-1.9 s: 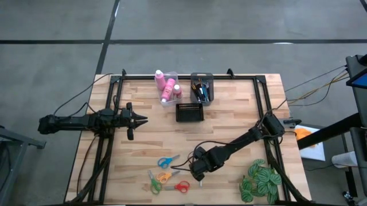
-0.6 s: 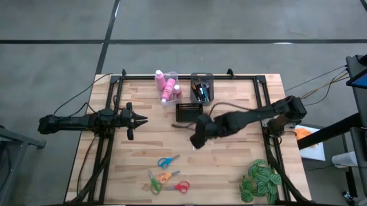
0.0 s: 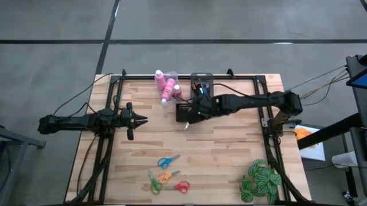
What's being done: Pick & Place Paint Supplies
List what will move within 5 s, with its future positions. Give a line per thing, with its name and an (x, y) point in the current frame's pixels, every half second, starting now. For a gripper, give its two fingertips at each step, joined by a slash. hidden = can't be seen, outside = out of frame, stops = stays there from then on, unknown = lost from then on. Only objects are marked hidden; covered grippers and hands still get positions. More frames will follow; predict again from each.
blue scissors: (167, 161) (167, 161) (167, 161) (167, 161) (167, 161) (167, 161) (167, 161) (167, 161) (167, 161) (169, 161) (176, 158)
robot's right gripper: (197, 114)/(197, 114) (195, 110)/(195, 110) (195, 114)/(195, 114) (194, 113)/(197, 114) (193, 111)/(196, 111) (182, 114)/(184, 111) (169, 136)/(169, 133) (164, 154)/(163, 150) (161, 161)/(161, 158) (165, 159)/(164, 156) (171, 157)/(171, 154)

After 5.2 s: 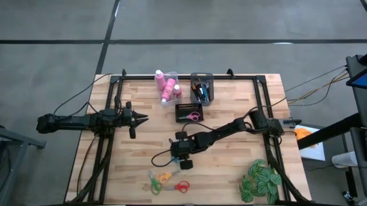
blue scissors: (180, 157) (181, 157) (181, 157) (181, 153) (183, 140) (186, 119) (187, 113) stops
robot's right gripper: (176, 154)/(176, 151) (178, 153)/(178, 151) (178, 153)/(178, 152) (177, 151)/(177, 151) (179, 138)/(180, 137) (185, 115)/(185, 115) (183, 108)/(183, 108) (183, 110)/(183, 110) (182, 110)/(183, 109) (182, 111)/(183, 109) (179, 119)/(180, 116)

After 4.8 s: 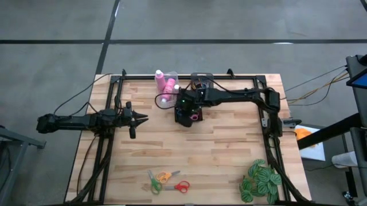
red scissors: (179, 187) (179, 187) (179, 187) (179, 187) (179, 187) (179, 187) (182, 186) (183, 186) (184, 184) (183, 177) (181, 165)
robot's right gripper: (181, 113)/(181, 111) (180, 132)/(180, 129) (184, 155)/(184, 152) (189, 180)/(189, 177) (185, 184)/(186, 181) (186, 183)/(186, 180) (192, 179)/(193, 176) (193, 178)/(193, 177) (193, 178)/(193, 178) (190, 173)/(190, 173) (187, 158)/(187, 158)

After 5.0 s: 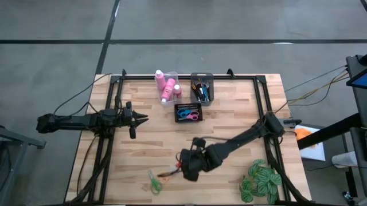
red scissors: (181, 165) (182, 136) (186, 116) (187, 113) (189, 113) stops
robot's right gripper: (187, 158)/(187, 158) (189, 130)/(189, 129) (193, 109)/(193, 108) (193, 103)/(193, 103) (196, 108)/(196, 108) (196, 109)/(196, 109) (196, 111)/(197, 109) (191, 107)/(192, 105) (206, 104)/(206, 102) (225, 106)/(225, 104) (233, 110)/(233, 108)

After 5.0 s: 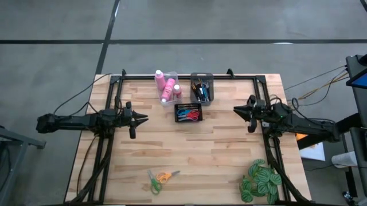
robot's left gripper: (148, 117)/(148, 119) (148, 117)/(148, 119) (148, 117)/(148, 119) (148, 117)/(148, 119) (148, 115)/(148, 116) (148, 122)/(149, 123) (153, 143)/(156, 146) (159, 157)/(164, 163) (159, 166)/(163, 172) stops

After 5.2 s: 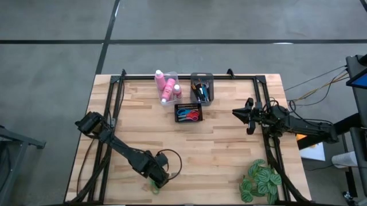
orange scissors: (167, 176) (167, 176) (167, 176) (171, 172) (173, 156) (174, 136) (179, 123) (188, 115) stops
robot's left gripper: (157, 167)/(161, 173) (158, 169)/(159, 170) (158, 169)/(158, 170) (160, 168)/(160, 168) (164, 156)/(165, 157) (163, 130)/(163, 130) (168, 118)/(168, 118) (178, 111)/(178, 112) (179, 108)/(179, 108) (179, 111)/(179, 111) (178, 110)/(180, 113)

